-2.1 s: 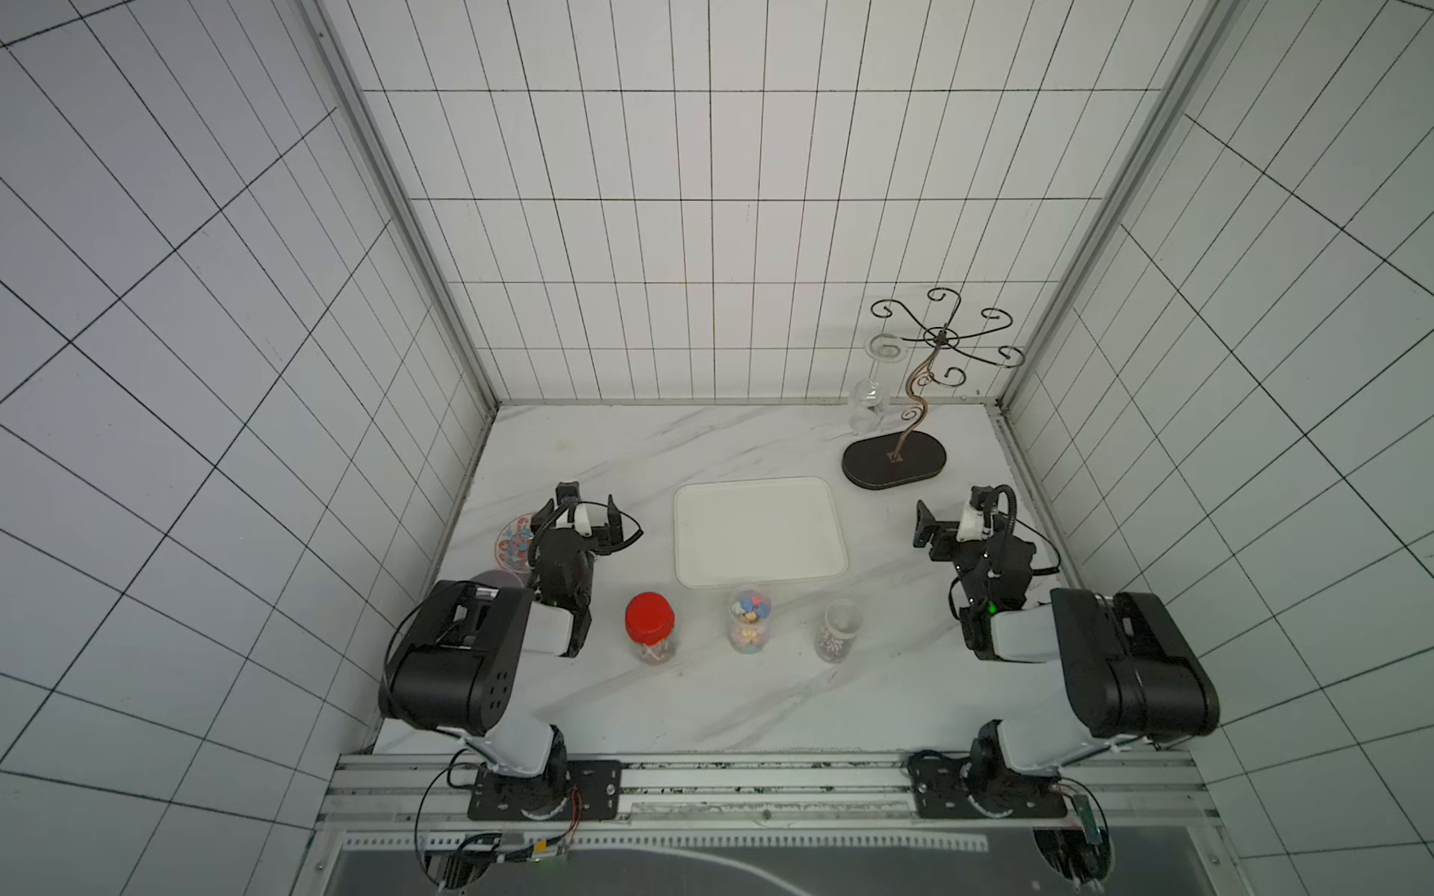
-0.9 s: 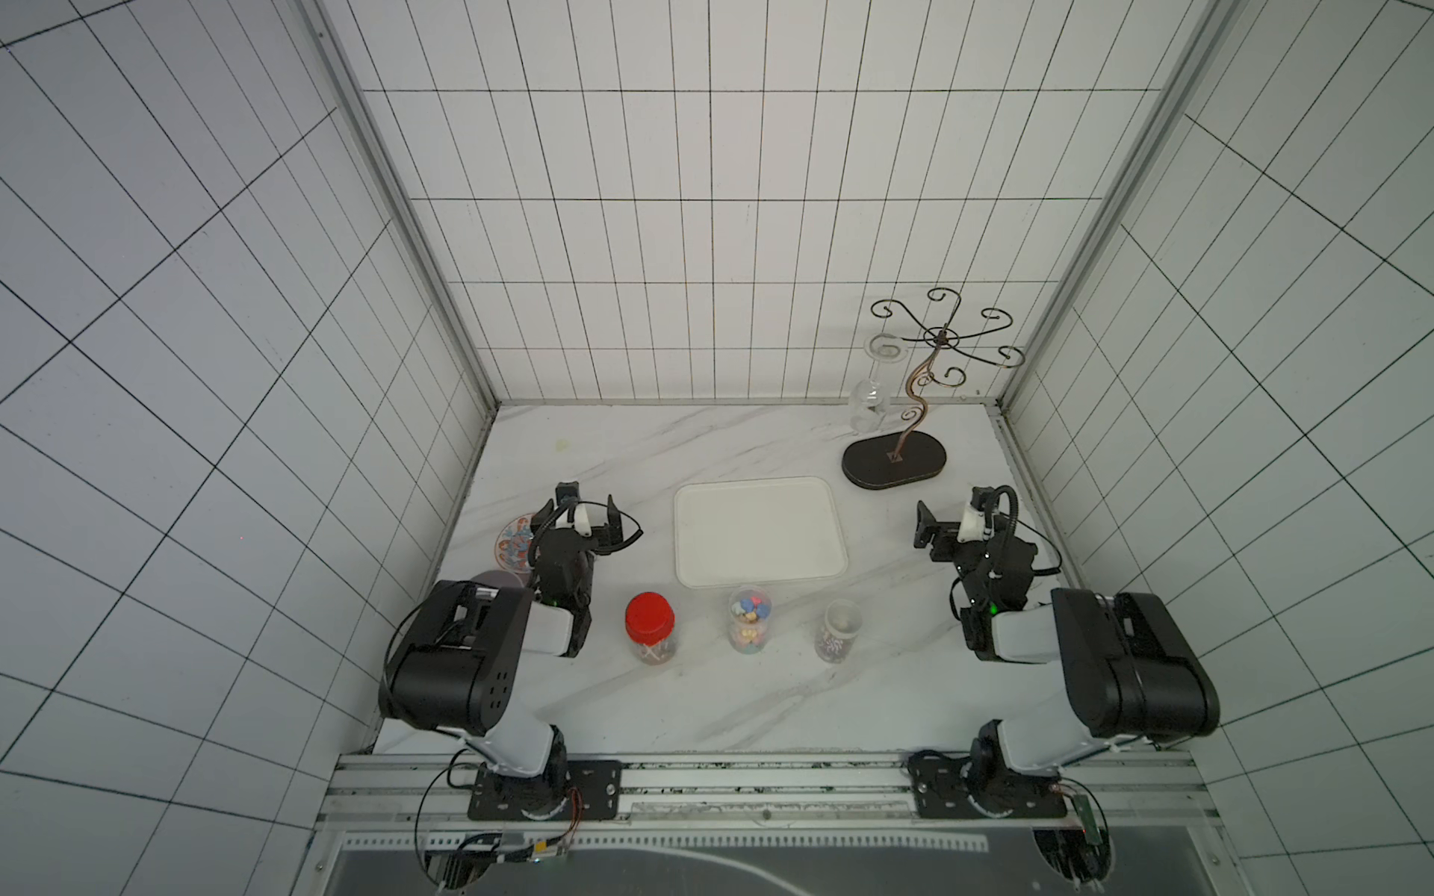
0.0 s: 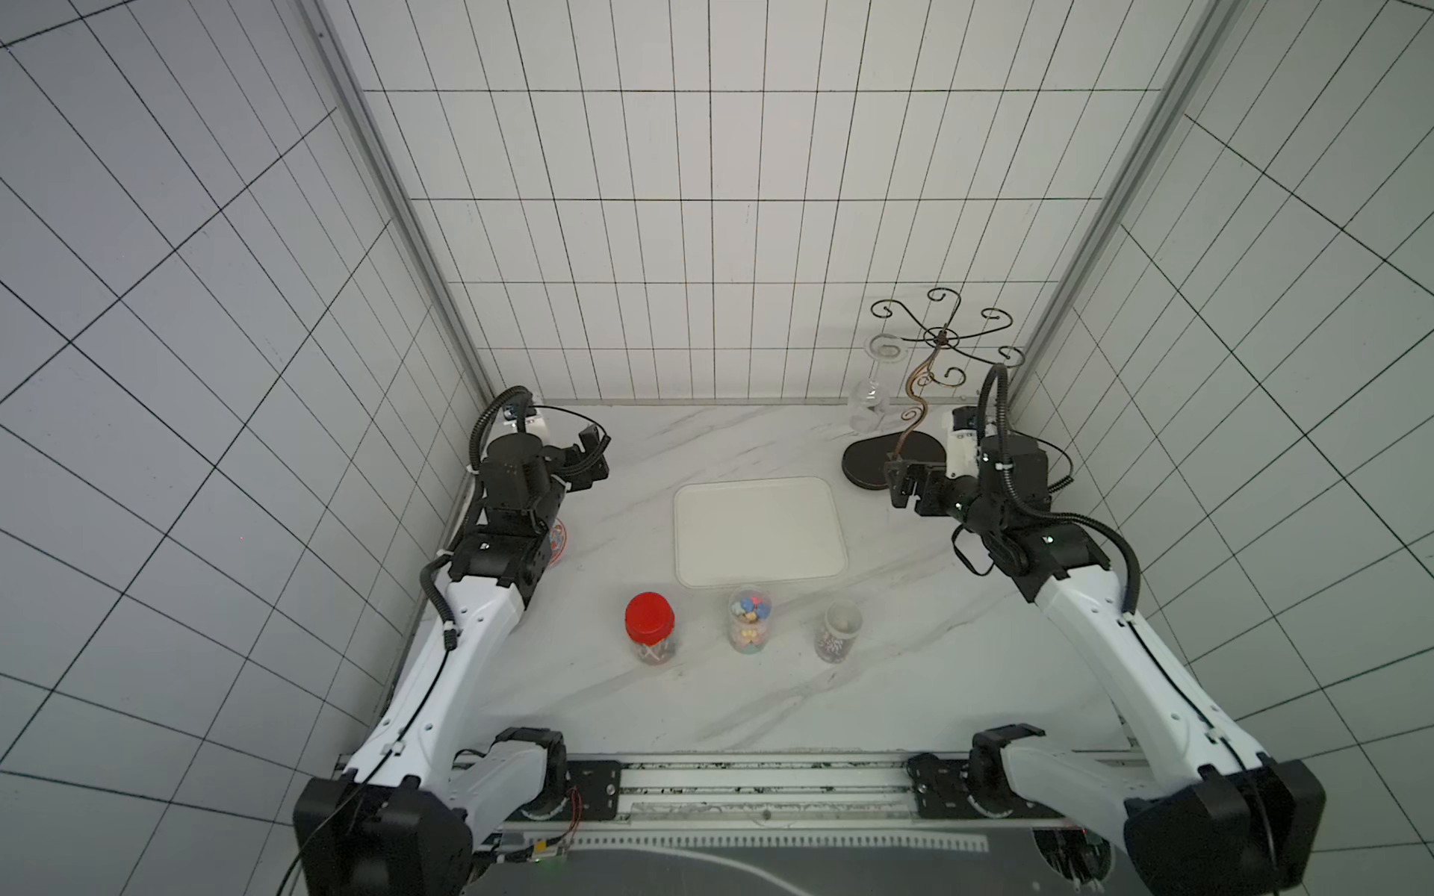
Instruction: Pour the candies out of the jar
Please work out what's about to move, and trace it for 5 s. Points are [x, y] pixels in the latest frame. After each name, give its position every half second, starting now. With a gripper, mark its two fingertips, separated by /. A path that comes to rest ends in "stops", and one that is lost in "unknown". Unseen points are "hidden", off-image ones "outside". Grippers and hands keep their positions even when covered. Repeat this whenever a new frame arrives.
small clear candy jar: [836, 634] [836, 634] [836, 634] [836, 634] [836, 634] [840, 639] [844, 617] [839, 555] [809, 505] [772, 494] [757, 503]
clear jar lid: [840, 616] [840, 616] [840, 616] [840, 616] hidden hidden hidden hidden [830, 492] [793, 484] [775, 494]
colorful swirl candies: [834, 643] [834, 643] [834, 643] [834, 643] [834, 643] [838, 647] [841, 625] [834, 560] [803, 509] [765, 496] [749, 506]
robot's left gripper: [535, 442]/[595, 430] [611, 425]/[665, 426] [613, 429]/[668, 431] [613, 429]/[667, 431] [615, 430]/[668, 430] [621, 432]/[672, 431] [637, 428]/[685, 429] [665, 419]/[703, 439] [715, 465]/[744, 511] [715, 473]/[745, 523] [730, 483]/[756, 535]
robot's right gripper: [889, 467]/[943, 469] [833, 566]/[888, 553] [817, 605]/[867, 591] [817, 621]/[858, 608] [821, 624]/[857, 613] [825, 624]/[854, 615] [828, 619]/[857, 608] [846, 536]/[874, 529] [815, 489]/[837, 482] [787, 478]/[803, 470] [763, 493]/[778, 485]

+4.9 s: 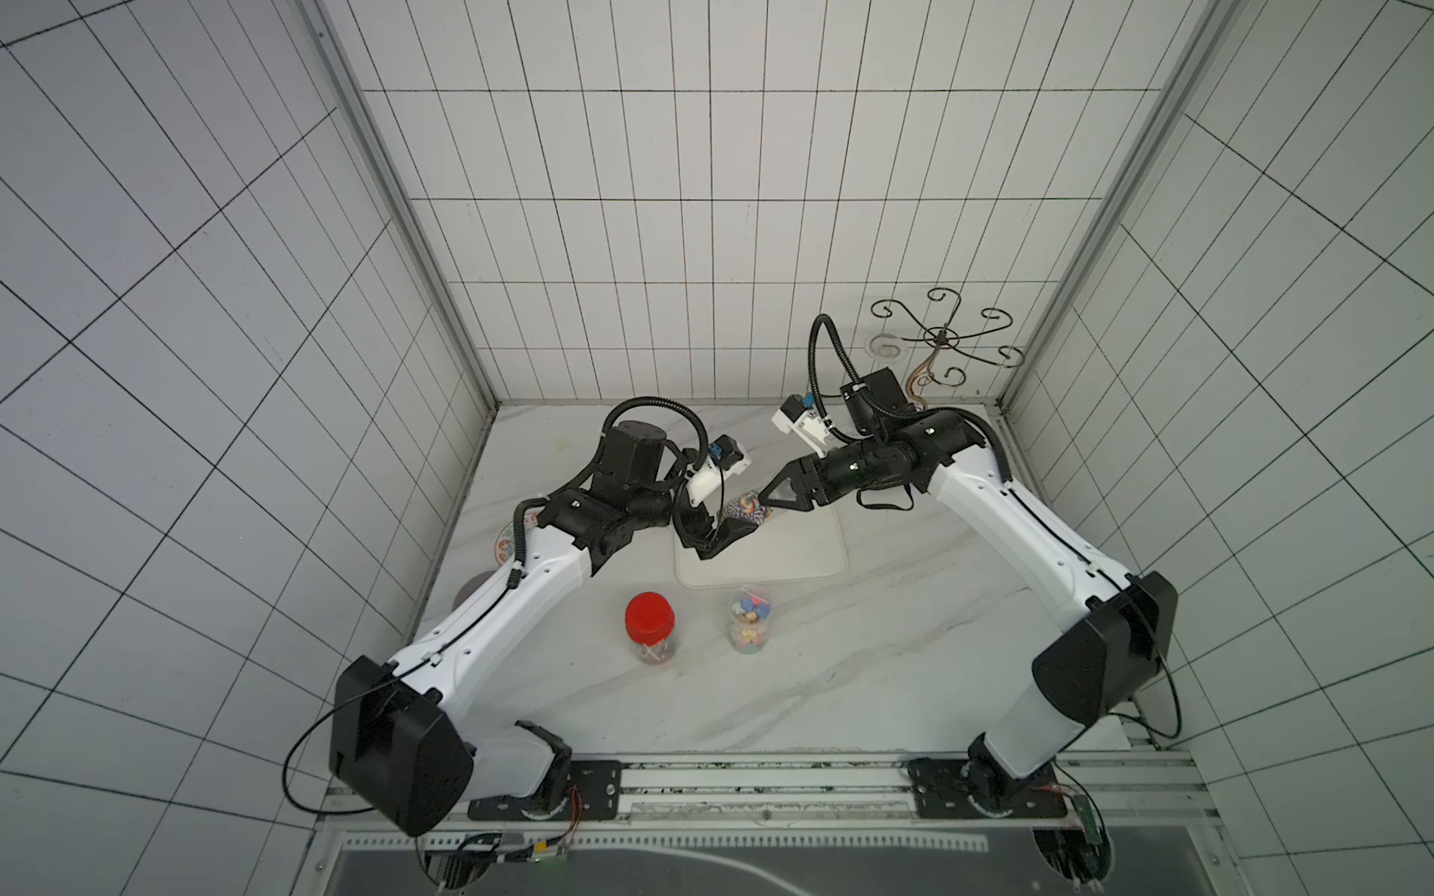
small clear candy jar: [757, 504] [755, 502] [755, 506] [753, 506] [747, 510] [711, 509] [710, 515] stops
clear jar lid: [775, 495] [773, 493] [773, 495] [773, 495] [767, 501] [727, 495] [728, 501] [729, 502] stops
colorful swirl candies: [751, 506] [746, 506] [748, 508] [746, 508] [742, 513] [706, 513] [706, 517] stops
robot's left gripper: [728, 476]/[755, 528] [733, 492]/[757, 543] [737, 502]/[751, 534] [738, 504]/[751, 534] [733, 505]/[746, 533] [697, 493]/[715, 520] [675, 510]/[692, 538] stops
robot's right gripper: [764, 495]/[779, 487] [762, 492]/[776, 483] [760, 498]/[774, 489] [760, 497]/[774, 489] [757, 498]/[776, 487] [782, 457]/[800, 448] [775, 455]/[791, 462] [759, 482]/[776, 492] stops

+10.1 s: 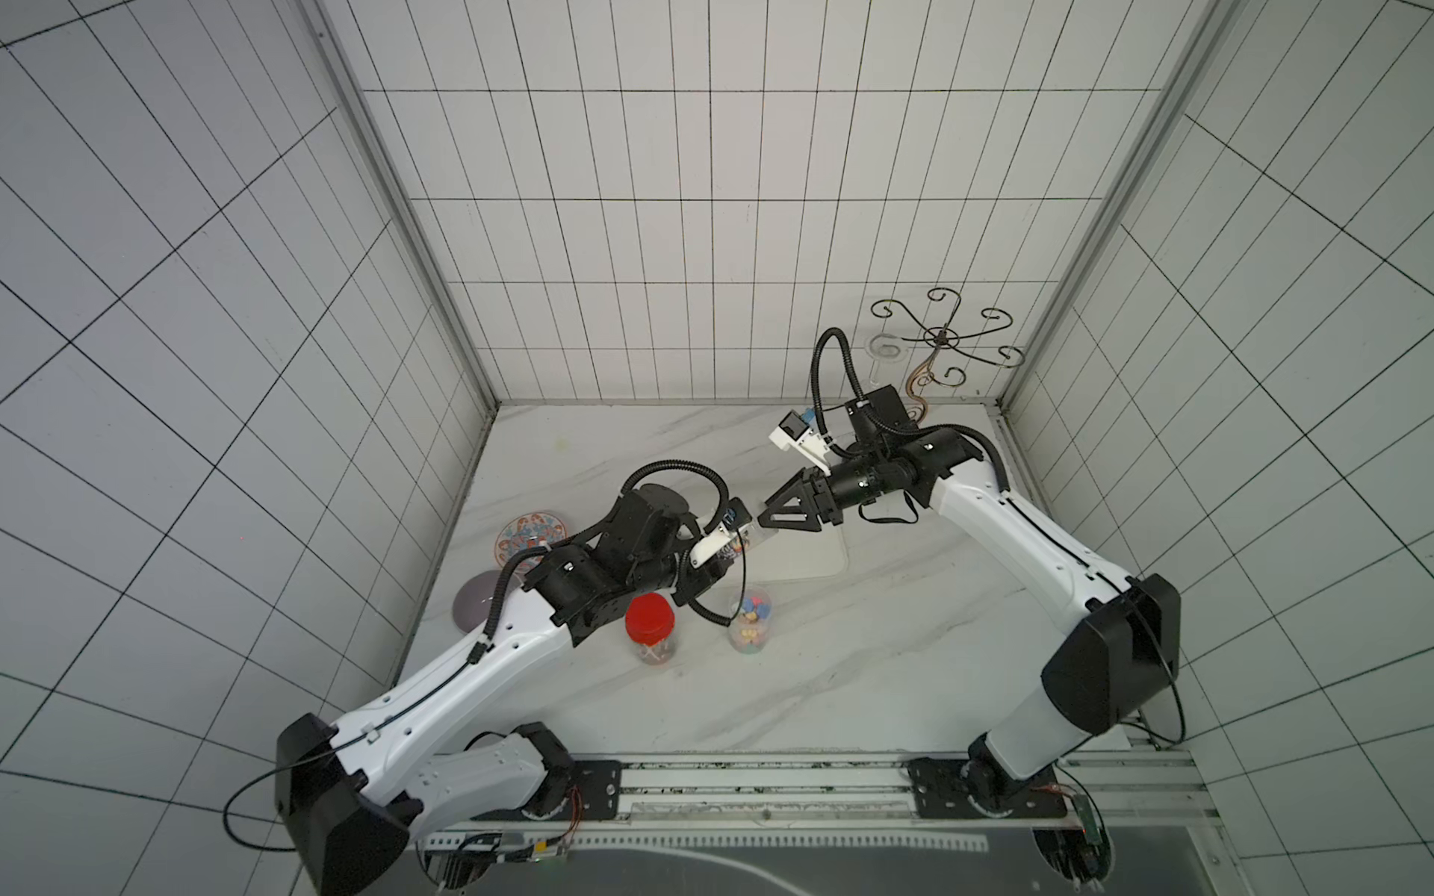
small clear candy jar: [735, 540] [734, 540] [733, 540] [726, 531] [724, 515] [709, 504] stops
clear jar lid: [760, 529] [763, 530] [766, 531] [802, 547] [804, 558] [804, 558] [804, 558] [804, 558] [807, 557] [824, 544] [862, 569]
colorful swirl candies: [730, 544] [729, 544] [728, 544] [724, 535] [724, 515] stops
robot's left gripper: [712, 533]/[729, 563] [720, 537]/[736, 567] [713, 527]/[730, 557] [703, 530]/[721, 558] [700, 515]/[723, 539] stops
robot's right gripper: [761, 520]/[765, 508] [768, 529]/[769, 509] [770, 494]/[786, 491] [771, 482]/[794, 484] [801, 519]/[836, 516] [789, 531]/[826, 524] [788, 546]/[825, 539] [787, 552]/[818, 545] [792, 551]/[817, 545] [815, 531]/[841, 526] [856, 567]/[883, 565]

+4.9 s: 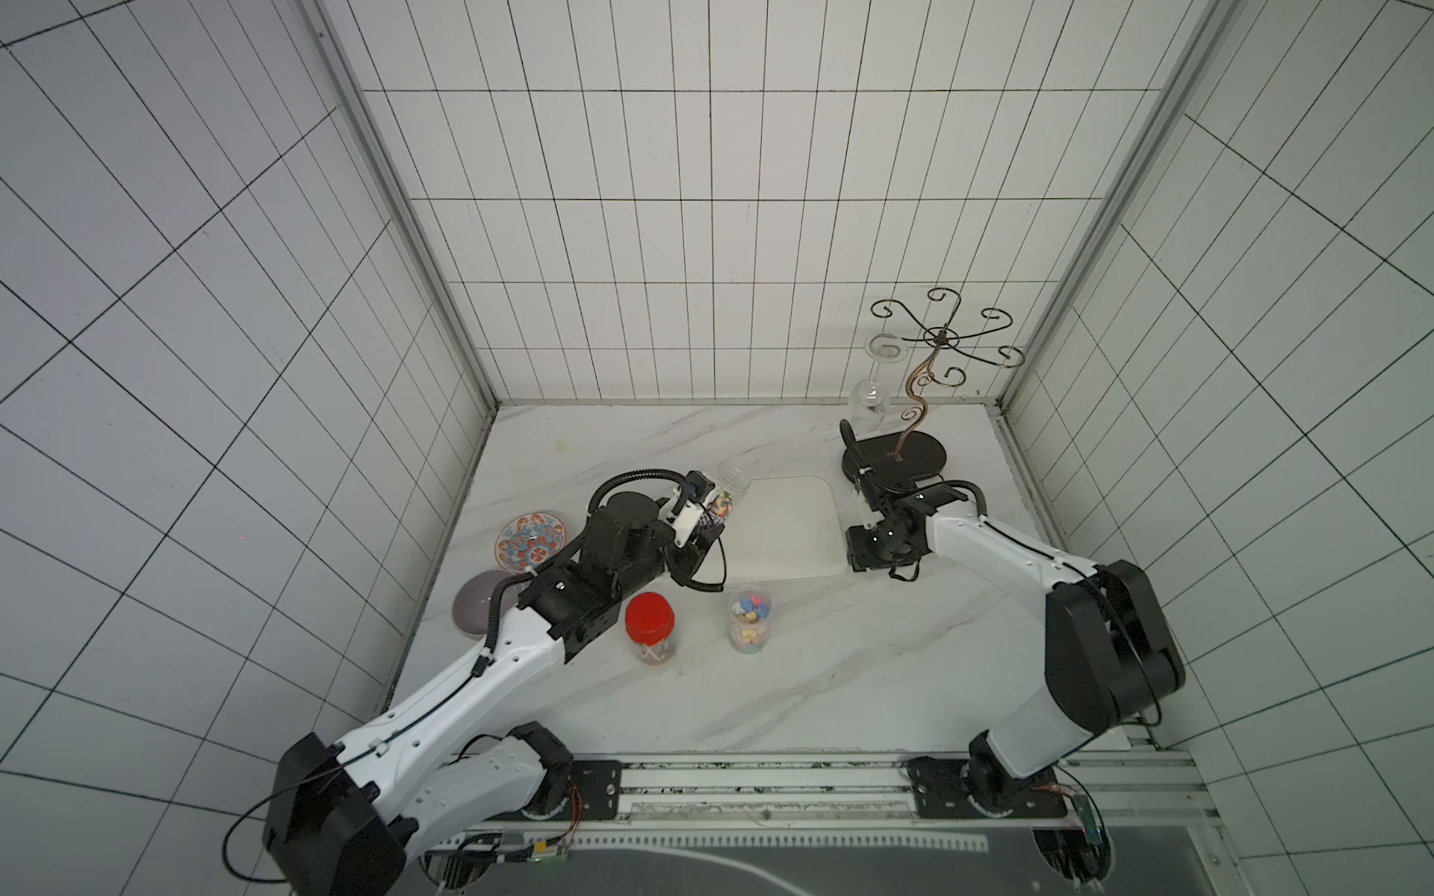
small clear candy jar: [713, 506] [715, 511] [726, 515] [721, 520] [705, 537] [689, 543] [691, 550] [701, 544] [724, 531] [742, 517] [745, 518]
colorful swirl candies: [715, 506] [719, 511] [726, 517] hidden [695, 551] [682, 549] [684, 554] [701, 547] [726, 533] [742, 521] [748, 520]
robot's left gripper: [695, 507]/[720, 528] [700, 510]/[723, 531] [704, 518]/[727, 539] [704, 522]/[726, 540] [688, 533]/[712, 550] [673, 536]/[696, 555] [676, 543]/[698, 564] [688, 536]/[711, 555] [700, 543]/[722, 563] [715, 533]/[736, 553] [720, 529]/[742, 549]
robot's right gripper: [851, 556]/[878, 554] [854, 576]/[882, 574] [850, 572]/[887, 570] [858, 546]/[895, 548] [846, 537]/[880, 539] [833, 531]/[862, 533] [828, 530]/[855, 531] [819, 528]/[842, 528] [802, 528]/[820, 525] [771, 497]/[790, 491] [763, 494]/[783, 490]

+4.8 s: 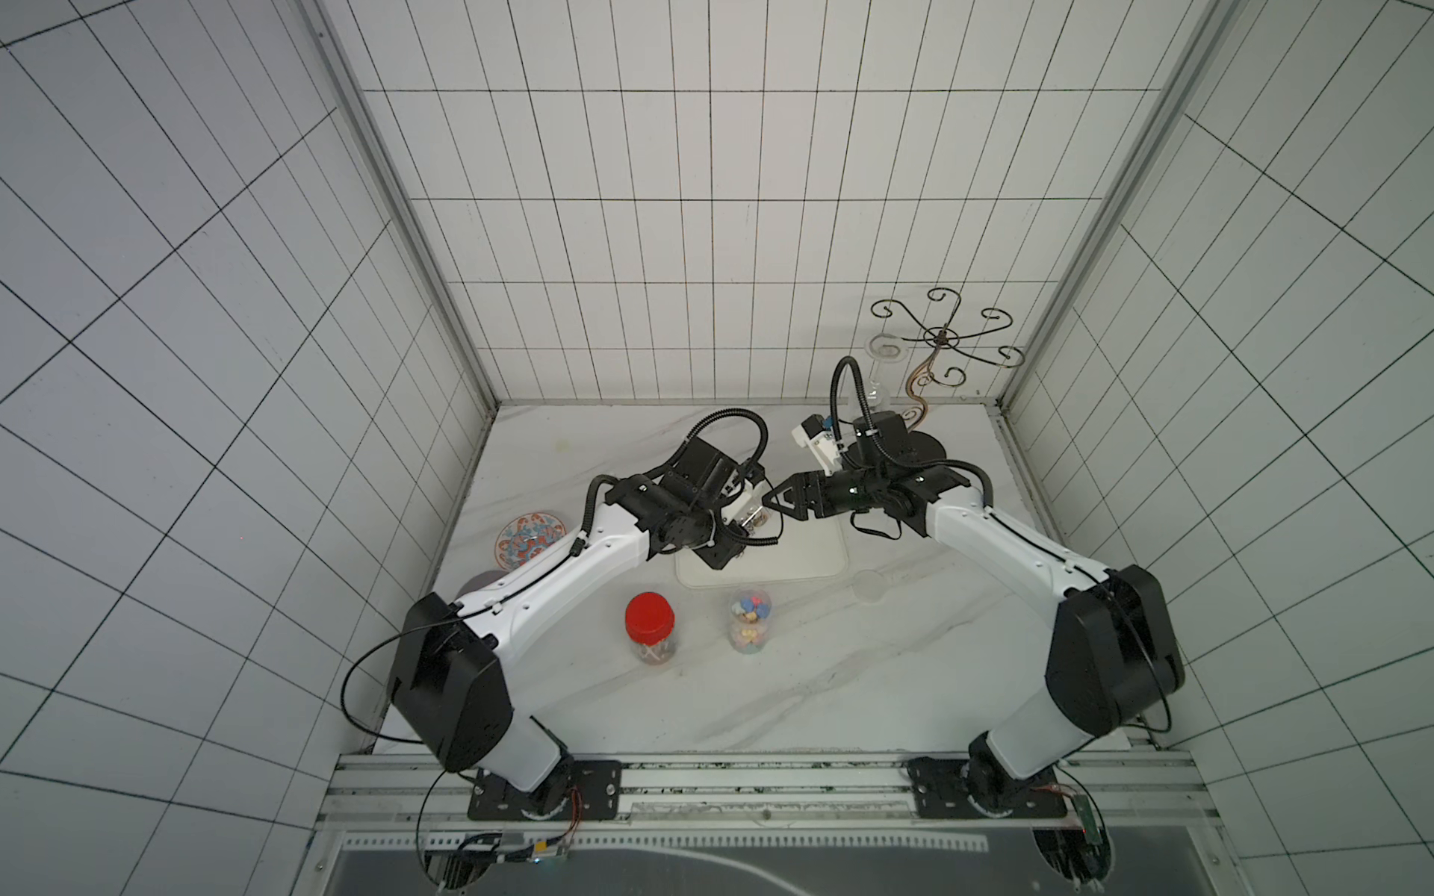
small clear candy jar: [746, 517] [744, 520] [740, 520] [727, 521] [703, 533] [699, 539] [702, 543] [679, 534] [691, 539] [704, 544] [695, 550]
colorful swirl candies: [748, 520] [748, 522] [742, 523] [728, 529] [705, 538] [710, 538] [718, 538] [716, 531] [722, 533] stops
robot's left gripper: [721, 529]/[742, 549] [718, 530]/[740, 549] [717, 530]/[739, 550] [710, 518]/[732, 537] [690, 525]/[712, 543] [700, 534]/[723, 550] [685, 535]/[709, 549] [681, 534]/[705, 546] [686, 538]/[710, 551] [693, 536]/[717, 552] [678, 531]/[701, 550]
robot's right gripper: [765, 497]/[785, 492] [762, 494]/[782, 490] [762, 497]/[783, 494] [788, 485]/[811, 484] [814, 494]/[839, 492] stops

